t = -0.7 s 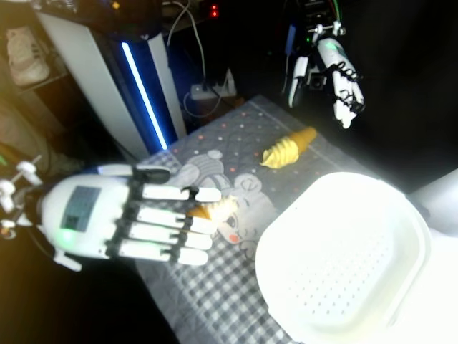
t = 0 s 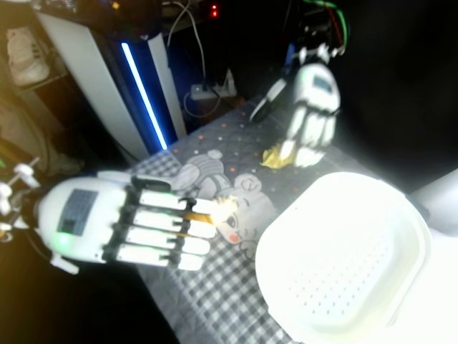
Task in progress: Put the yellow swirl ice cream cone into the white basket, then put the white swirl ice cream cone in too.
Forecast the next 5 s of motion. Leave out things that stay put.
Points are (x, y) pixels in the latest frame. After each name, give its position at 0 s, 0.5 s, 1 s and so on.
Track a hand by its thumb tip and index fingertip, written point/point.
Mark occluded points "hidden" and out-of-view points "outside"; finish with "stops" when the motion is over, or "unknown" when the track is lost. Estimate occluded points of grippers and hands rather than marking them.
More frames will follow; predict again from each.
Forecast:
yellow swirl ice cream cone: (288, 148) (288, 149) (288, 150) (303, 138) (330, 132) (358, 183) (367, 216) stops
left robot hand: (170, 186)/(218, 208) (170, 186)/(218, 208) (170, 186)/(218, 207) (172, 186)/(219, 205) (175, 187)/(223, 205) (178, 191)/(227, 209) (180, 189)/(231, 205) (181, 178)/(232, 186) (188, 187)/(240, 193) (193, 199)/(236, 208) (205, 207)/(240, 220)
right robot hand: (253, 120)/(283, 157) (260, 132)/(283, 168) (268, 144)/(283, 179) (285, 134)/(298, 167) (308, 127)/(328, 161) (328, 181)/(360, 211) (307, 177)/(363, 221) (283, 126)/(336, 148) (272, 107)/(324, 120) (270, 105)/(322, 118) (269, 105)/(321, 118)

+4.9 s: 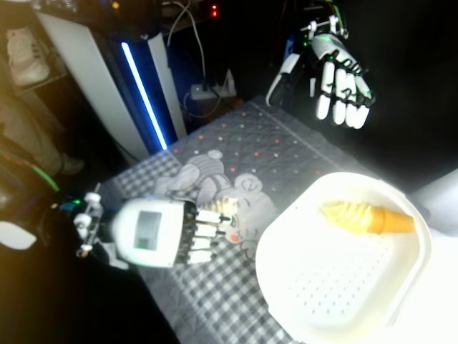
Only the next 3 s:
white swirl ice cream cone: (205, 216) hidden hidden hidden (302, 283) stops
left robot hand: (196, 206)/(230, 220) (243, 210)/(278, 218) (289, 214)/(325, 216) (326, 221)/(377, 227) (309, 204)/(363, 203) (221, 144)/(247, 113) (169, 107)/(177, 59)
right robot hand: (269, 105)/(321, 118) (269, 104)/(320, 119) (270, 104)/(320, 120) (269, 105)/(319, 121) (268, 94)/(326, 110) (269, 63)/(346, 80) (269, 44)/(358, 62)

